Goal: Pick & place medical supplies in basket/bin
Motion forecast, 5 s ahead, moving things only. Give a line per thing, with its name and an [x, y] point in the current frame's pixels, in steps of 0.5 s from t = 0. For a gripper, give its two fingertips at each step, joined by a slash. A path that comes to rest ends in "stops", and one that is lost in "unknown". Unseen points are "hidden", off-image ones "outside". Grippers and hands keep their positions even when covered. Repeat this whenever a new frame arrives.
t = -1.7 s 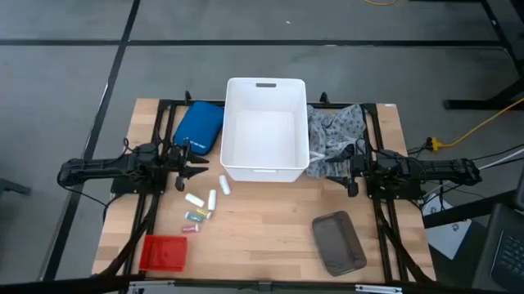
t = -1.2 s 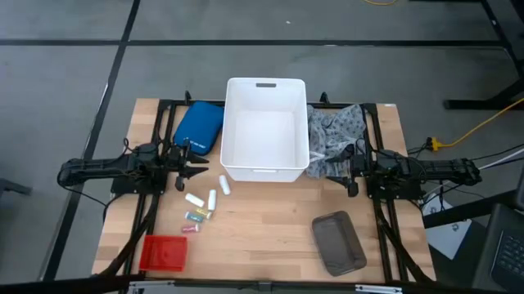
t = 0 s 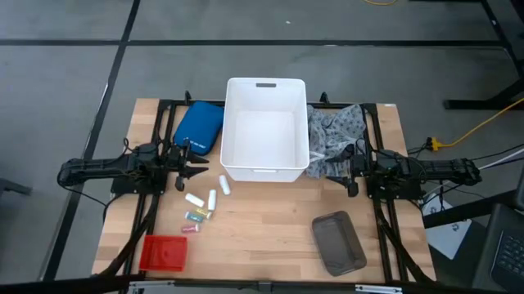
robot's left gripper: [210, 163]/[209, 169] [210, 163]/[209, 169] [210, 163]/[209, 169] [209, 156]/[209, 162] [205, 145]/[205, 151] [202, 143]/[202, 149] [204, 147]/[205, 153] [211, 153]/[211, 163] [214, 162]/[214, 172] [206, 176]/[206, 186] [199, 192]/[199, 204]
robot's right gripper: [326, 177]/[325, 161] [326, 171]/[327, 156] [328, 168]/[329, 152] [331, 163]/[333, 146] [335, 161]/[338, 143] [341, 179]/[338, 160] [347, 168]/[344, 149] [351, 158]/[350, 140] stops

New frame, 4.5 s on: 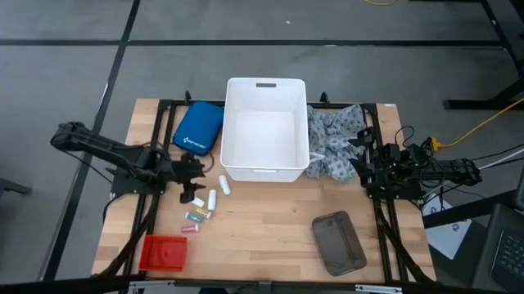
white gauze roll: [194, 199] [194, 199] [194, 199] hidden hidden hidden [174, 241] [171, 247] stops
robot's left gripper: [206, 176]/[206, 186] [199, 192]/[199, 204] [196, 199]/[196, 210] [194, 196]/[193, 206] [190, 203]/[190, 205] [170, 226]/[170, 228] [165, 251]/[166, 253] [162, 250]/[165, 256] [167, 245]/[170, 255] [177, 230]/[176, 241] [205, 173]/[212, 181]
robot's right gripper: [350, 159]/[349, 141] [349, 158]/[348, 140] [348, 159]/[347, 141] [347, 158]/[347, 141] [347, 158]/[347, 140] [346, 155]/[348, 137] [344, 152]/[349, 134] [347, 148]/[354, 130] [349, 135]/[355, 121] [345, 139]/[349, 126] [339, 139]/[343, 128]

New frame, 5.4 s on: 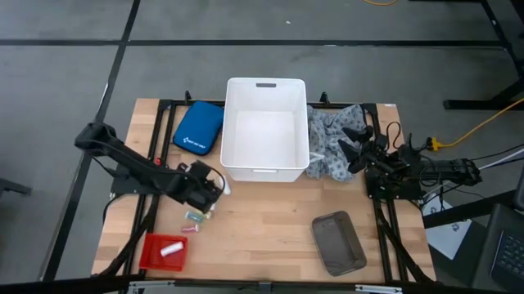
white gauze roll: [212, 199] hidden hidden hidden hidden hidden hidden [170, 246] stops
robot's left gripper: [206, 175]/[214, 181] [209, 189]/[217, 194] [206, 194]/[214, 199] [208, 195]/[211, 198] [207, 192]/[208, 194] [185, 226]/[185, 228] [177, 248]/[177, 252] [180, 242]/[181, 253] [210, 213]/[210, 225] [223, 196]/[218, 205] [227, 186]/[220, 193]

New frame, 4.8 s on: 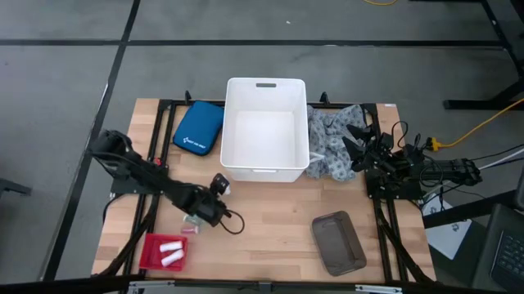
robot's left gripper: [226, 189]/[220, 196] [231, 185]/[224, 190] [230, 189]/[226, 193] [229, 201]/[228, 203] [206, 224]/[205, 226] [177, 248]/[177, 251] [177, 244]/[178, 253] [177, 237]/[178, 249] [186, 232]/[187, 241] [175, 237]/[175, 240] [188, 230]/[189, 233]

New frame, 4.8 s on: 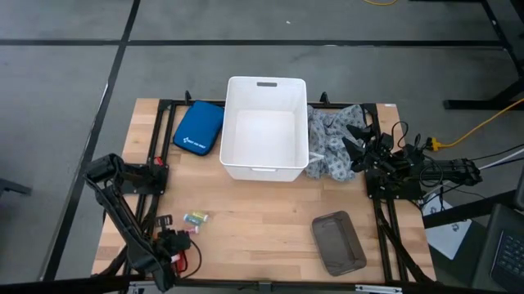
robot's left gripper: [174, 239]/[174, 242] [209, 214]/[211, 219] [215, 187]/[218, 192] [212, 212]/[212, 217] [211, 218]/[210, 223] [202, 213]/[202, 218] [200, 214]/[199, 219] [201, 214]/[200, 219] [204, 210]/[202, 219] [207, 213]/[207, 217] [238, 214]/[236, 219]

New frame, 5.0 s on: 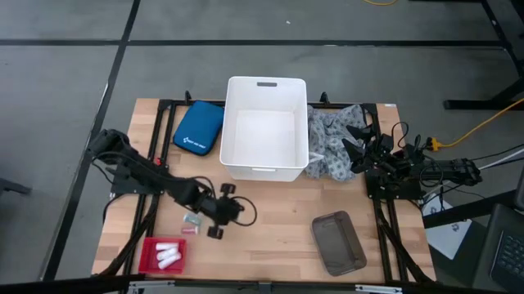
yellow bottle with white cap: hidden [261, 207] [289, 218] [314, 229] [326, 233] [312, 222] hidden hidden hidden [277, 231] [277, 231]
gray plastic tray: [339, 243] [339, 243] [339, 243] [339, 243] [339, 243] [328, 233] [298, 229] [286, 227] stops
robot's left gripper: [238, 214]/[236, 219] [266, 205]/[264, 210] [295, 224]/[292, 228] [320, 227]/[316, 232] [330, 232]/[327, 236] [314, 220]/[312, 224] [287, 228]/[284, 232] [271, 229]/[268, 233] [282, 225]/[277, 232] [294, 215]/[289, 223] [278, 212]/[274, 222]

